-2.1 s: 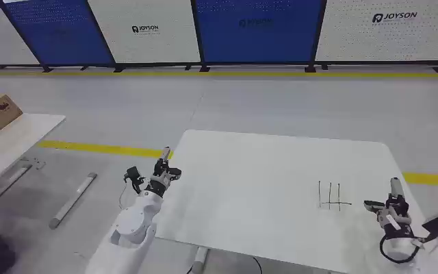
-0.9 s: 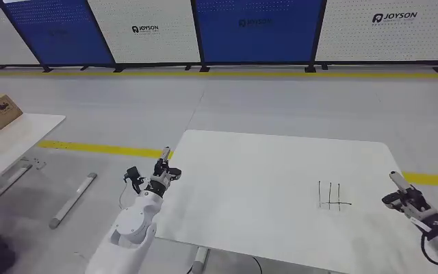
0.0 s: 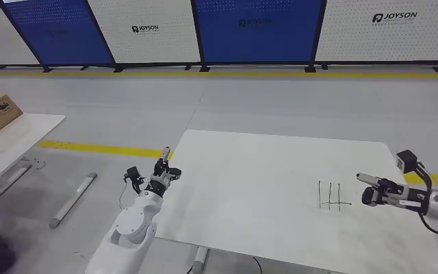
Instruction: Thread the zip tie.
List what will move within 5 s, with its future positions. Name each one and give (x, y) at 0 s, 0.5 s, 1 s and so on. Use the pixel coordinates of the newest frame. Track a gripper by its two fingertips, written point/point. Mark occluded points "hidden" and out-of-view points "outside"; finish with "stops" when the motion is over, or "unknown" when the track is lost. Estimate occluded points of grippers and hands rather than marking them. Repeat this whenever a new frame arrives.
black zip tie: (337, 203) (337, 203) (337, 203) (337, 203) (337, 203) (337, 203) (337, 203) (337, 203) (337, 203) (337, 204) (343, 195)
robot's right gripper: (358, 176)/(362, 197) (354, 179)/(359, 200) (349, 197)/(356, 207) (350, 195)/(356, 208) (346, 190)/(354, 207) (343, 190)/(353, 208) (342, 191)/(352, 209) (344, 198)/(349, 208) (346, 201)/(348, 206) (347, 204)/(347, 205) (354, 194)/(354, 194)

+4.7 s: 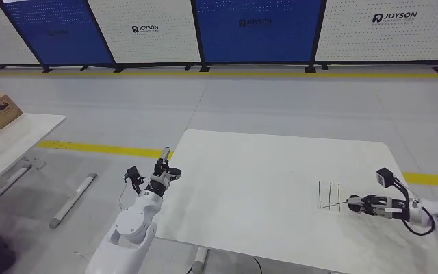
black zip tie: (337, 204) (347, 188) (342, 192) (319, 181) (307, 170) (302, 169) (292, 170) (282, 171) (276, 172) (270, 175) (266, 176)
robot's left gripper: (176, 169)/(167, 146) (176, 169)/(167, 146) (176, 169)/(167, 146) (176, 169)/(167, 146) (184, 166)/(175, 144) (200, 169)/(202, 150) (232, 183)/(244, 167) (240, 186)/(250, 170) (253, 198)/(256, 179) (258, 195)/(261, 176) (262, 190)/(265, 170)
robot's right gripper: (346, 202)/(346, 202) (362, 189)/(362, 189) (355, 191)/(355, 191) (317, 174)/(317, 174) (319, 170)/(319, 170) (316, 168)/(316, 169) (298, 169)/(298, 170) (294, 171)/(294, 171) (285, 172)/(285, 172) (280, 173)/(280, 173) (277, 176)/(277, 176)

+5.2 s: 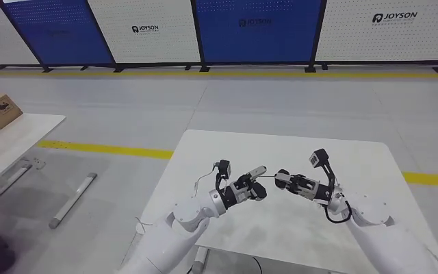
black zip tie: (265, 176) (264, 176) (264, 176) (263, 176) (263, 177) (259, 175) (254, 172) (249, 172) (244, 172) (239, 173) (231, 171)
robot's left gripper: (264, 189)/(265, 166) (265, 184)/(264, 160) (266, 183)/(264, 162) (267, 173)/(267, 169) (268, 173)/(267, 173) (268, 173)/(268, 173) (263, 171)/(263, 170) (257, 168)/(257, 168) (243, 167)/(243, 167) (241, 170)/(241, 169) (235, 165)/(235, 165)
robot's right gripper: (274, 176)/(274, 176) (273, 176)/(273, 176) (273, 176)/(273, 176) (273, 176)/(273, 176) (273, 176)/(273, 176) (272, 177)/(272, 178) (291, 167)/(283, 181) (310, 163)/(296, 180) stops

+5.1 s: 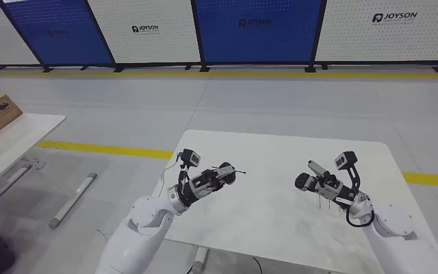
black zip tie: (229, 170) (227, 169) (220, 161) (215, 169) (225, 173) (232, 177) (233, 182) (234, 183) (228, 176) (211, 168) (227, 177)
robot's left gripper: (235, 166)/(235, 166) (233, 165)/(233, 165) (226, 157)/(226, 157) (220, 166)/(219, 166) (232, 169)/(232, 169) (238, 175)/(238, 175) (239, 179)/(239, 178) (240, 182)/(240, 181) (235, 171)/(235, 171) (217, 164)/(217, 164) (234, 173)/(234, 173)

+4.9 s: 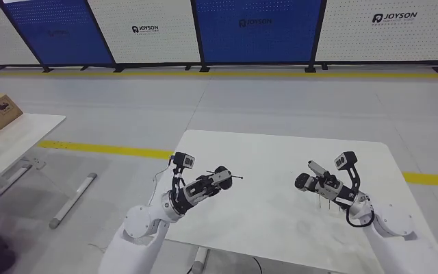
black zip tie: (224, 175) (235, 184) (245, 191) stops
robot's left gripper: (231, 171)/(231, 171) (246, 184)/(246, 184) (251, 188)/(251, 188) stops
robot's right gripper: (310, 163)/(296, 180) (310, 163)/(296, 180) (310, 163)/(296, 180) (304, 167)/(296, 180) (310, 173)/(322, 178) (306, 174)/(322, 178) (314, 177)/(343, 184) (315, 176)/(348, 189) (312, 176)/(344, 188) (315, 179)/(349, 192) (313, 184)/(349, 192)

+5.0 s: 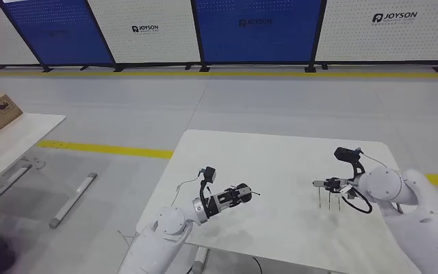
black zip tie: (330, 196) (330, 196) (330, 196) (330, 196) (330, 196) (330, 196) (330, 196) (329, 195) (329, 195) (337, 188) (325, 184)
robot's right gripper: (313, 184)/(349, 192) (318, 189)/(343, 195) (321, 191)/(342, 197) (322, 193)/(338, 198) (323, 195)/(335, 198) (322, 195)/(334, 199) (322, 196)/(333, 199) (327, 198)/(327, 198) (329, 197)/(329, 197) (334, 189)/(334, 189) (331, 191)/(331, 191)

